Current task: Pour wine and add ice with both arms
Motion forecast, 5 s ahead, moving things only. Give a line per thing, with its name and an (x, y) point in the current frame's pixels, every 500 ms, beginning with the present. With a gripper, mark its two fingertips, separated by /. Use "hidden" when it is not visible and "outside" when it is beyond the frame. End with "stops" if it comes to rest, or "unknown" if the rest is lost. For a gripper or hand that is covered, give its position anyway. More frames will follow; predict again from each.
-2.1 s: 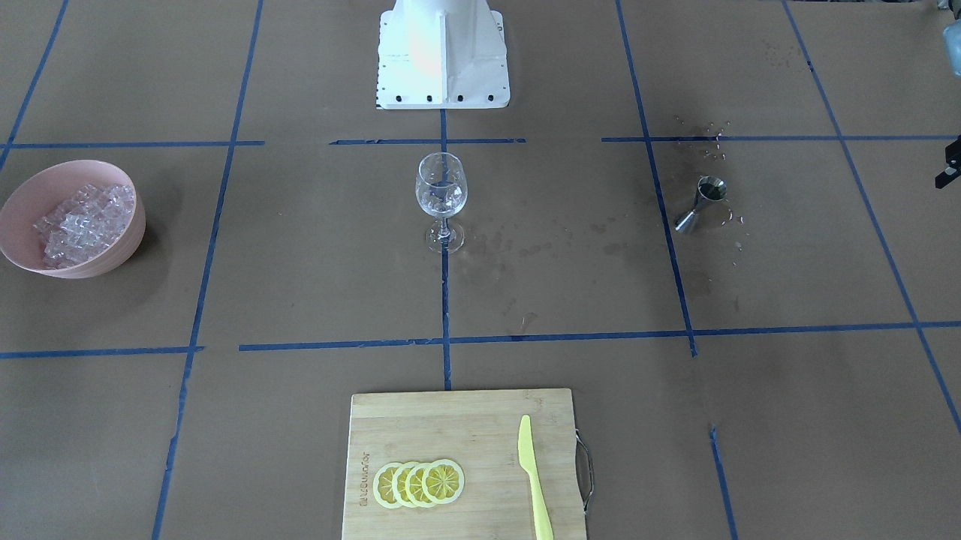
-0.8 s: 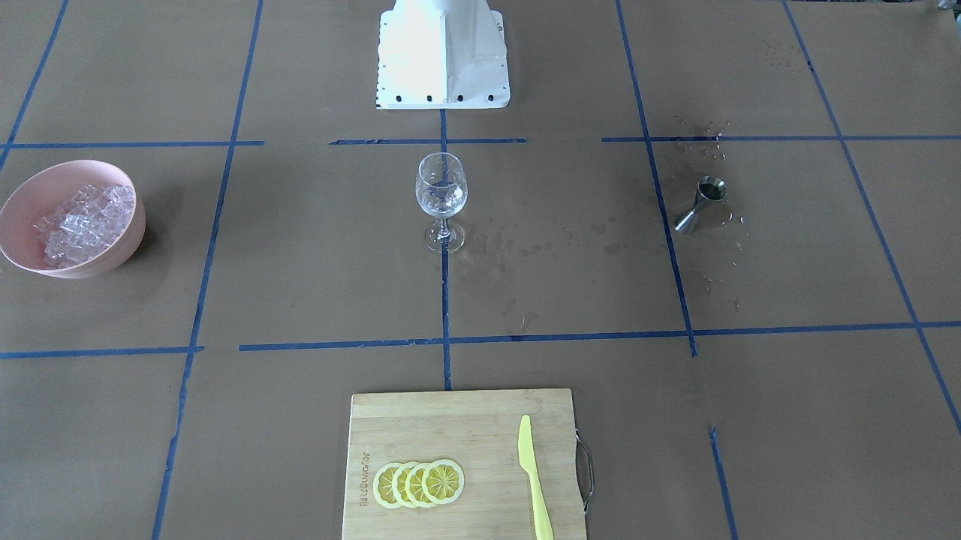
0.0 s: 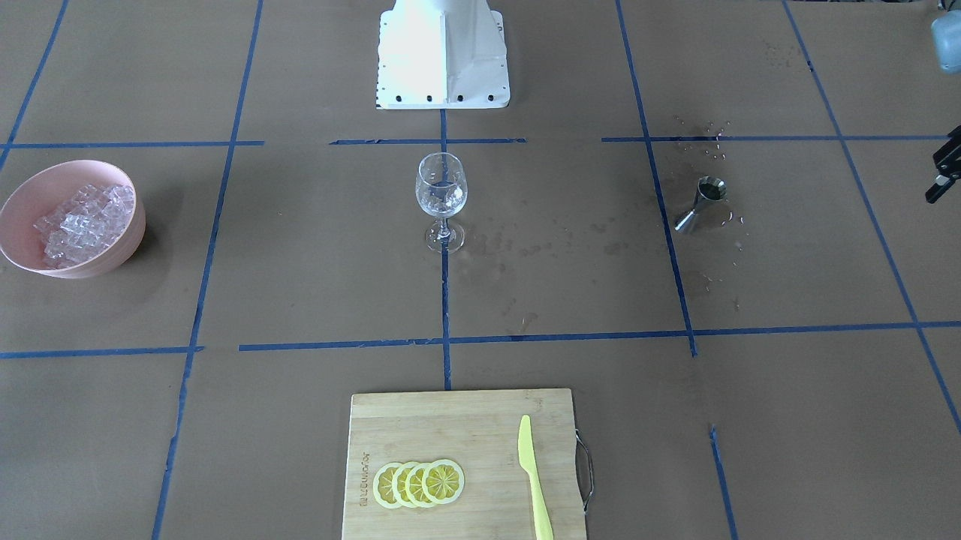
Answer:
robot's left gripper: outside/(899, 204) (848, 212)/(797, 188) (796, 186)/(750, 162) (748, 180)/(703, 160) (727, 175)/(682, 160) (726, 190)/(679, 182) (722, 199)/(675, 194) (723, 204)/(677, 201) (727, 210)/(683, 208) (727, 217)/(684, 215) (717, 221)/(684, 220)

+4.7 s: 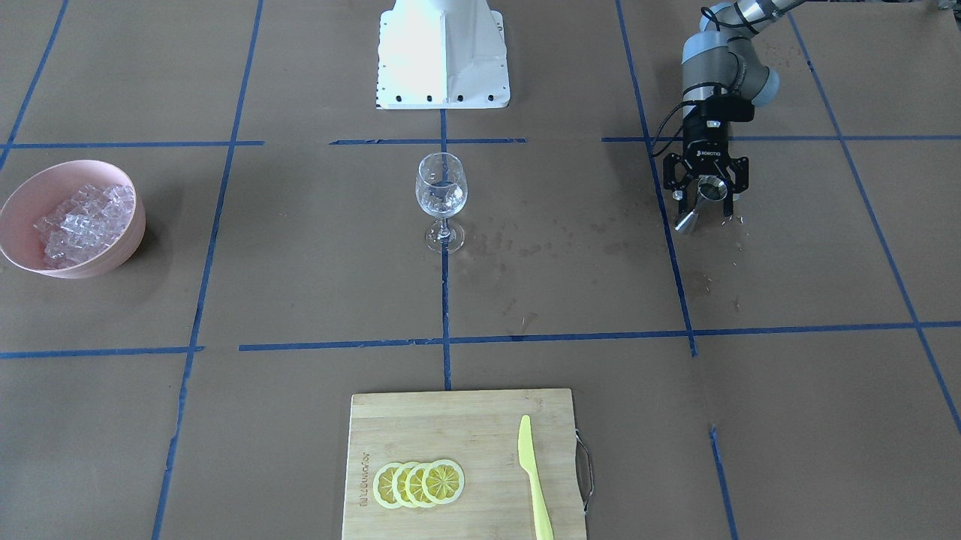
steel jigger: (700, 202) (700, 202) (699, 201) (656, 186) (591, 164) (546, 148) (502, 133) (492, 142) (487, 156) (486, 164) (486, 171)
robot's left gripper: (724, 218)/(683, 217) (711, 223)/(686, 222) (703, 223)/(691, 222) (672, 208)/(659, 207) (577, 186)/(563, 182) (516, 157)/(502, 153) (505, 155)/(491, 153) (500, 168)/(488, 168) (497, 178)/(486, 179) (491, 184)/(484, 187) (494, 191)/(490, 194)

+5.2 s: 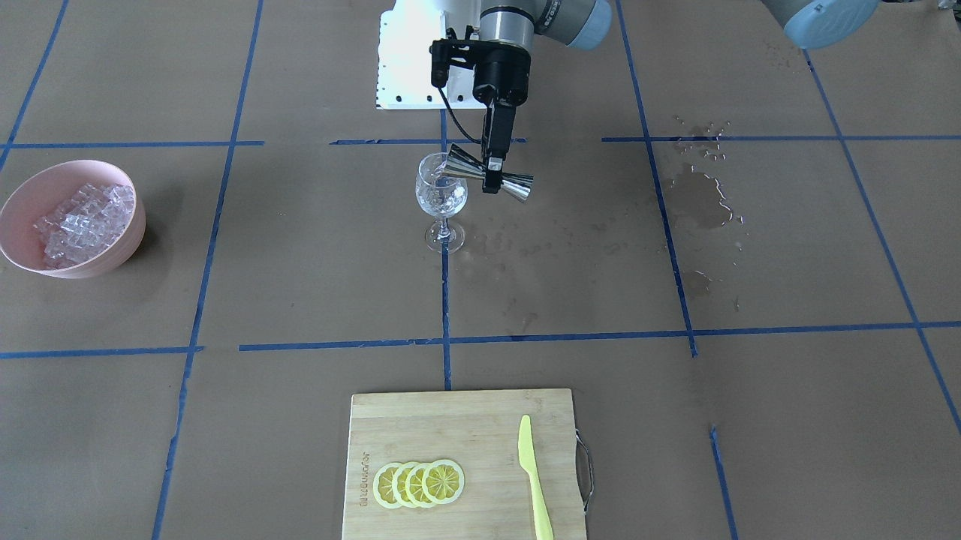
steel jigger: (486, 174) (485, 173) (484, 171) (553, 172) (637, 174) (699, 184) (747, 193) (742, 200) (737, 205) (732, 202) (728, 200)
robot's left gripper: (492, 193)/(491, 196) (490, 193)/(492, 196) (494, 187)/(493, 191) (556, 193)/(546, 195) (648, 196)/(634, 196) (730, 198)/(715, 198) (745, 215)/(733, 213) (736, 225)/(725, 223) (734, 225)/(723, 223) (731, 224)/(719, 222) (738, 222)/(706, 216)

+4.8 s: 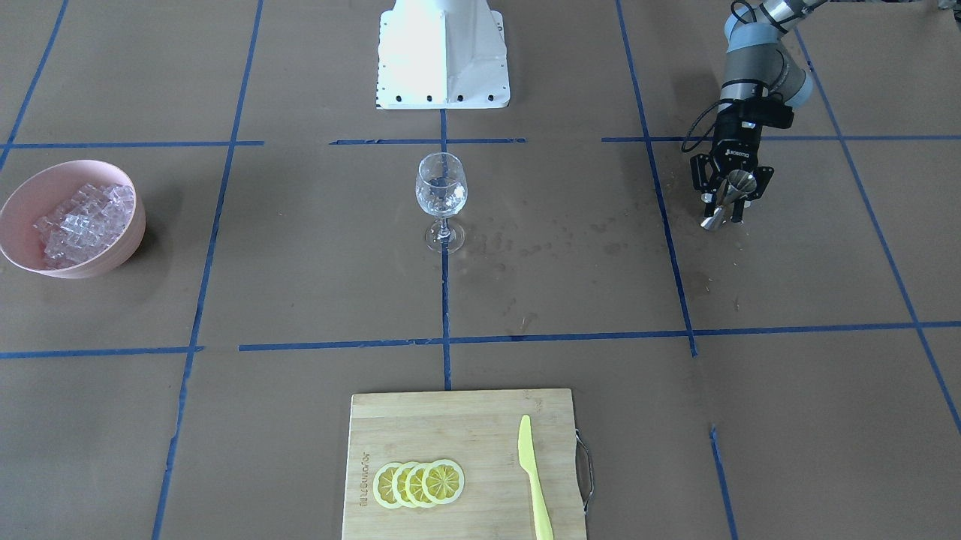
clear ice cube: (93, 218) (93, 218) (93, 218) (93, 218) (93, 218) (93, 218) (93, 218) (93, 218) (116, 209) (156, 194) (196, 179)
robot's left gripper: (733, 223)/(712, 219) (747, 217)/(698, 208) (744, 212)/(696, 200) (755, 187)/(709, 171) (799, 165)/(752, 147) (858, 154)/(810, 133) (905, 146)/(855, 127) (910, 145)/(860, 126) stops
robot's right gripper: outside outside outside outside outside (46, 206)/outside (76, 214)/(22, 211) (81, 218)/(33, 215) (73, 222)/(45, 220) (67, 198)/(54, 198) (151, 171)/(140, 171)

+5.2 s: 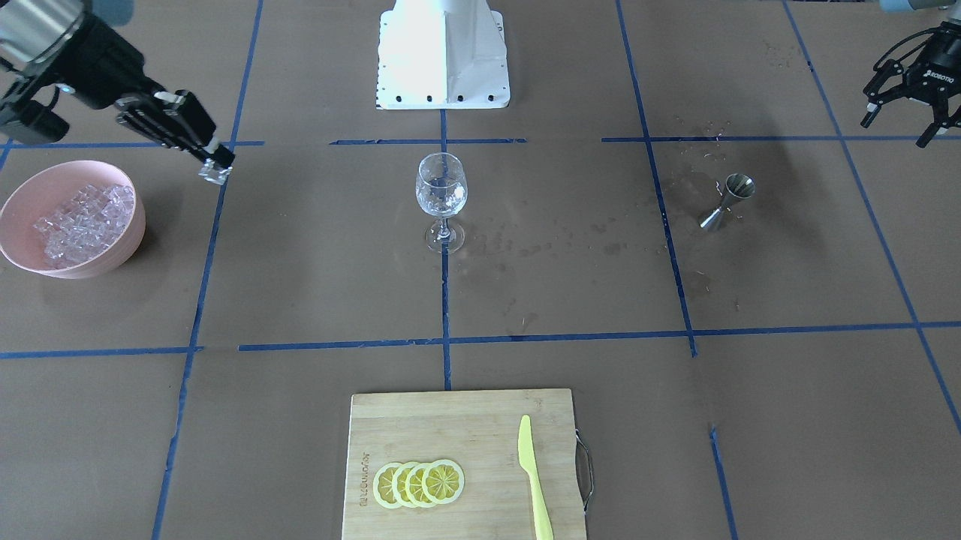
clear ice cube: (213, 172) (322, 157) (424, 143) (429, 147) (433, 151) (438, 173) (441, 199) stops
robot's left gripper: (918, 145)/(866, 127) (917, 149)/(865, 131) (919, 149)/(867, 131) (923, 148)/(871, 130) (924, 148)/(871, 131) (924, 148)/(871, 131) (924, 148)/(872, 130) (926, 152)/(874, 135) (945, 175)/(890, 160) outside/(944, 186) outside
robot's right gripper: (221, 162)/(210, 163) (380, 133)/(369, 134) (440, 137)/(428, 137) (446, 140)/(434, 140) (451, 146)/(439, 146) (453, 148)/(436, 148) (457, 148)/(419, 148) (292, 191)/(242, 185) outside outside outside

